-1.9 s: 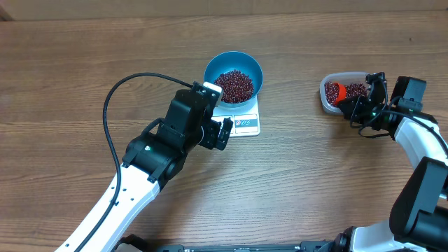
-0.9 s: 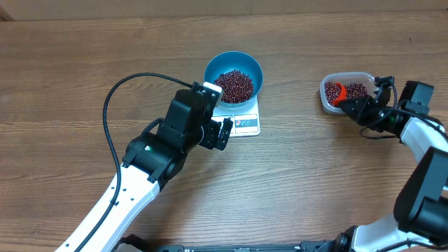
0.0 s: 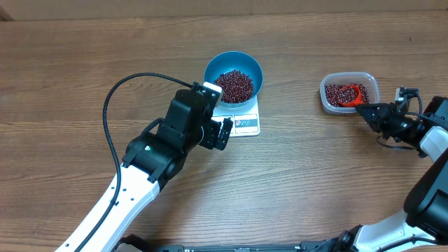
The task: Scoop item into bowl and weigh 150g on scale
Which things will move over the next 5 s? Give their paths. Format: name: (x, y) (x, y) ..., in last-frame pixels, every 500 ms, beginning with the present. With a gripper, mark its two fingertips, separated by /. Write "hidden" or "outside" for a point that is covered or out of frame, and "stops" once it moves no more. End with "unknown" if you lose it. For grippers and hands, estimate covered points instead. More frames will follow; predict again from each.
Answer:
red scoop with blue handle: (354, 98) (353, 93) (352, 89) (348, 88) (322, 89) (303, 88) (287, 84) (268, 77) (261, 70) (255, 70) (251, 70)
robot's right gripper: (360, 107)/(360, 107) (361, 103)/(361, 103) (360, 101)/(360, 101) (359, 100)/(359, 100) (332, 99)/(332, 99) (315, 98)/(315, 98) (300, 93)/(300, 93) (281, 86)/(281, 86) (272, 78)/(272, 78) (264, 81)/(264, 81) (265, 80)/(265, 80)

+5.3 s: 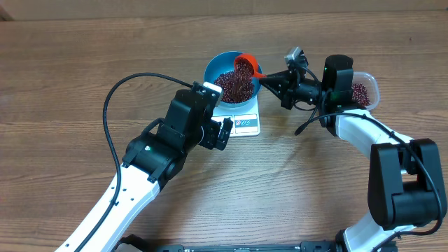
red scoop with blue handle: (251, 69) (250, 68) (250, 67) (249, 66) (249, 66) (249, 67) (249, 67) (250, 69) (260, 72) (257, 67) (253, 61)
robot's right gripper: (265, 78)/(265, 78) (265, 76)/(265, 76) (265, 76)/(265, 76) (265, 75)/(265, 75) (265, 75)/(265, 75) (265, 75)/(265, 75) (265, 77)/(265, 77) (265, 78)/(265, 78) (272, 79)/(272, 79) (272, 65)/(272, 65) (263, 68)/(263, 68)

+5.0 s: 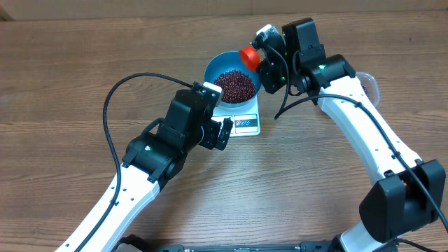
red scoop with blue handle: (253, 61) (251, 68) (243, 76) (240, 80) (230, 86) (233, 76) (234, 74) (237, 72) (240, 71) stops
robot's right gripper: (263, 68)/(263, 68) (260, 74)/(260, 74) (251, 81)/(251, 81) (249, 87)/(249, 87) (239, 91)/(239, 91) (245, 82)/(245, 82) (247, 81)/(247, 81) (247, 81)/(247, 81) (252, 78)/(252, 78) stops

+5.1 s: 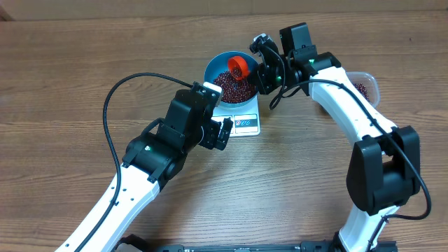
red scoop with blue handle: (242, 70) (240, 68) (241, 68) (242, 69) (242, 70) (242, 71) (244, 70) (277, 50) (321, 56) (359, 68) (370, 70)
robot's right gripper: (253, 77)/(253, 77) (251, 75)/(251, 75) (252, 77)/(252, 77) (251, 74)/(251, 74) (252, 77)/(252, 77) (252, 77)/(252, 77) (253, 79)/(253, 79) (289, 59)/(289, 59) (337, 68)/(337, 68) (361, 81)/(361, 81) (369, 83)/(369, 83)

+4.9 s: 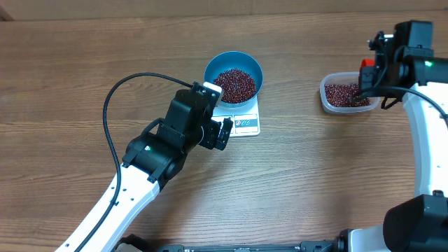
red scoop with blue handle: (369, 70) (375, 69) (363, 82) (353, 94) (353, 96) (353, 99) stops
robot's right gripper: (369, 84)/(369, 84) (376, 82)/(376, 82) (366, 81)/(366, 81) (354, 91)/(354, 91) (346, 94)/(359, 98) (341, 99)/(368, 108) (338, 100)/(370, 109) (341, 97)/(375, 102) (348, 98)/(385, 102) stops

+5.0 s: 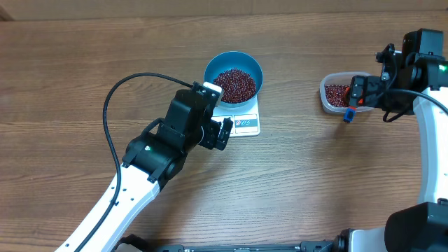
robot's left gripper: (194, 107)/(228, 121) (193, 109)/(228, 123) (196, 112)/(229, 127) (199, 127)/(231, 137) (200, 128)/(231, 137) (200, 128)/(231, 137) (200, 128)/(231, 137) (199, 129)/(231, 140) (199, 122)/(231, 138) (166, 120)/(201, 136) (140, 121)/(179, 135)

